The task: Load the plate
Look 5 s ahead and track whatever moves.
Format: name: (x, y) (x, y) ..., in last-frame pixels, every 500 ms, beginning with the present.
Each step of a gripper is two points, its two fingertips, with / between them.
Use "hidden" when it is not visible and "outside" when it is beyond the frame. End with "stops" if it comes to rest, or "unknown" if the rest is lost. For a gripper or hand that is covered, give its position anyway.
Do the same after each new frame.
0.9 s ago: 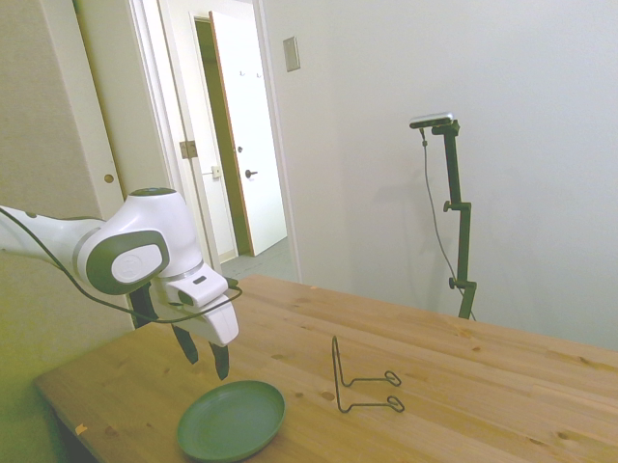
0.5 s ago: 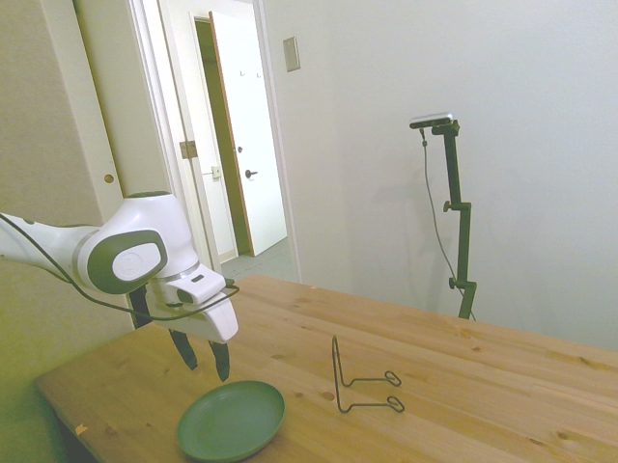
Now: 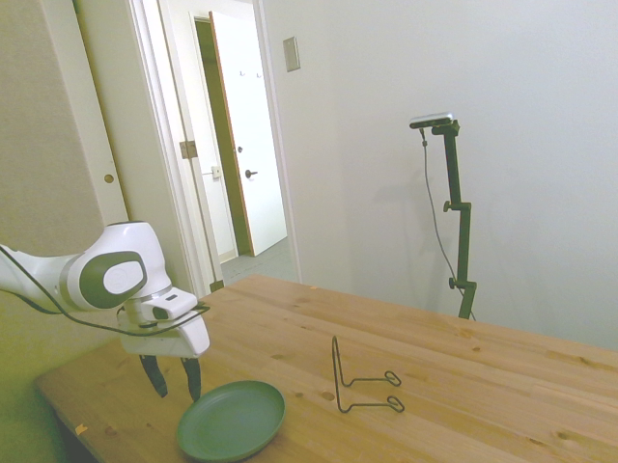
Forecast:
green plate: (231, 422) (231, 422) (231, 422) (231, 422) (237, 422) (255, 424) (264, 422) (256, 378) (246, 318) (258, 294) (281, 289)
gripper: (195, 394)/(165, 390) (190, 407)/(159, 411) (204, 410)/(173, 422) (214, 404)/(183, 419) (211, 412)/(191, 421) (217, 421)/(209, 424) (226, 418)/(218, 420) (216, 362)/(216, 362) (195, 288)/(195, 288) (232, 259)/(231, 259) (238, 244)/(238, 244)

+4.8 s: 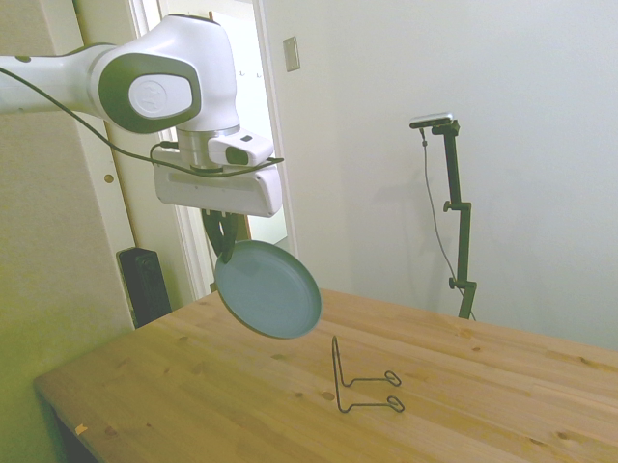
green plate: (268, 289) (293, 289) (318, 289) (333, 296) (342, 312) (347, 332) (348, 342) (348, 351) (351, 355) (355, 357) (358, 358)
gripper: (226, 257)/(226, 257) (260, 239)/(260, 239) (283, 237)/(283, 237) (303, 252)/(303, 252) (316, 269)/(316, 269) (322, 284)/(322, 284) (324, 296)/(324, 296) (326, 306)/(326, 306) (328, 310)/(328, 310) (328, 312)/(328, 312) (339, 318)/(328, 310)

